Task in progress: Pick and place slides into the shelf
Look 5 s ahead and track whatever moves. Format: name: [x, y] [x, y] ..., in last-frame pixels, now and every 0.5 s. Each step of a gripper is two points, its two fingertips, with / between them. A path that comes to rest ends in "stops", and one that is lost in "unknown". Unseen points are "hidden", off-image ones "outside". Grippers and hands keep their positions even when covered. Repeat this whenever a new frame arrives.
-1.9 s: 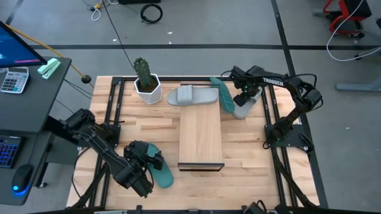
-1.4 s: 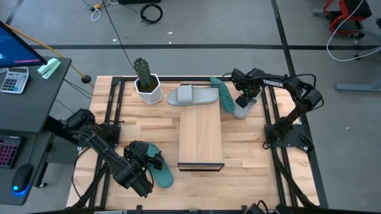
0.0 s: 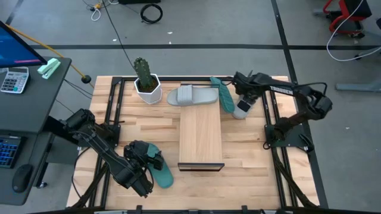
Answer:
gray slide sandal: [247, 102] [247, 102] [247, 102] [248, 103] [249, 104] [248, 92] [245, 68] [234, 78] [225, 108] [219, 137] [210, 135]
robot's left gripper: [146, 146]/[161, 151] [146, 145]/[161, 150] [146, 146]/[161, 151] [146, 146]/[161, 151] [146, 146]/[161, 151] [146, 146]/[161, 151] [147, 145]/[162, 149] [157, 139]/[170, 145] [158, 132]/[171, 141] [154, 136]/[166, 143] [147, 137]/[159, 144]
robot's right gripper: [251, 99]/[253, 97] [250, 100]/[253, 92] [250, 98]/[254, 91] [257, 102]/[260, 96] [257, 99]/[257, 98] [258, 84]/[258, 83] [251, 62]/[252, 61] [237, 70]/[237, 70] [226, 99]/[226, 98] [216, 128]/[216, 128] [205, 129]/[205, 128]

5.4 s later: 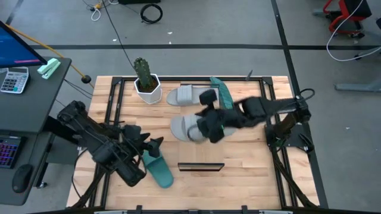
gray slide sandal: [202, 127] [191, 111] [186, 110] [187, 113] [188, 113] [189, 112] stops
robot's left gripper: [150, 134]/[163, 137] [155, 135]/[167, 138] [150, 133]/[163, 136] [142, 124]/[154, 130] stops
robot's right gripper: [196, 115]/[196, 115] [183, 99]/[183, 99] [179, 100]/[179, 99] [181, 104]/[181, 104] [183, 103]/[183, 103] [183, 102]/[183, 102] [184, 103]/[183, 103] [186, 106]/[186, 106] [186, 104]/[186, 103] stops

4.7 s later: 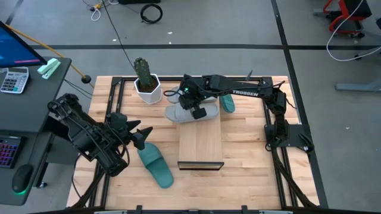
robot's right gripper: [186, 103]/[186, 101] [187, 104]/[187, 102] [189, 106]/[187, 102] [191, 106]/[189, 102] [191, 106]/[189, 101] [192, 106]/[190, 101] [194, 106]/[192, 102] [195, 107]/[193, 100] [198, 105]/[197, 98] [199, 102]/[198, 96] [207, 96]/[207, 89]

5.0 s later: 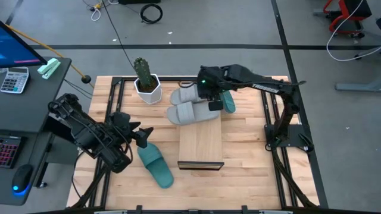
robot's left gripper: [141, 123]/[153, 128] [149, 128]/[163, 130] [158, 131]/[173, 132] [159, 130]/[174, 131] [159, 128]/[174, 129] stops
robot's right gripper: [207, 96]/[207, 89] [222, 85]/[223, 78] [225, 84]/[227, 78] [222, 87]/[225, 84] [219, 85]/[221, 83] [219, 92]/[221, 90] [217, 90]/[219, 88] [217, 89]/[220, 88] [216, 91]/[219, 89] [217, 91]/[217, 91] [218, 92]/[218, 92]

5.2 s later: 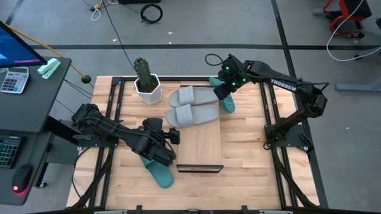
robot's left gripper: [160, 126]/[175, 127] [160, 126]/[175, 128] [160, 126]/[175, 127] [160, 125]/[175, 127] [160, 125]/[175, 127] [160, 126]/[175, 127] [160, 126]/[175, 128] [156, 129]/[171, 131] [154, 131]/[169, 134] [150, 135]/[165, 138] [150, 135]/[165, 139]
robot's right gripper: [220, 93]/[220, 92] [229, 98]/[229, 98] [242, 103]/[243, 103] [247, 125]/[250, 120] [245, 126]/[247, 117] [237, 126]/[240, 118] [229, 123]/[233, 116] [229, 117]/[233, 111] [230, 121]/[235, 115] stops

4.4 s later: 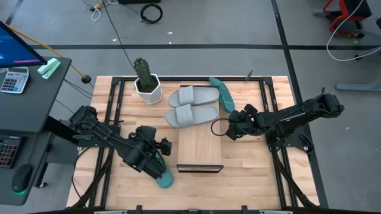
robot's left gripper: [150, 134]/[166, 137] [150, 135]/[165, 139] [148, 142]/[163, 145] [146, 145]/[162, 148] [141, 153]/[156, 156] [134, 149]/[147, 152] [137, 146]/[148, 151] [138, 142]/[149, 147] [139, 145]/[149, 150] [145, 148]/[148, 149] [148, 150]/[149, 150]

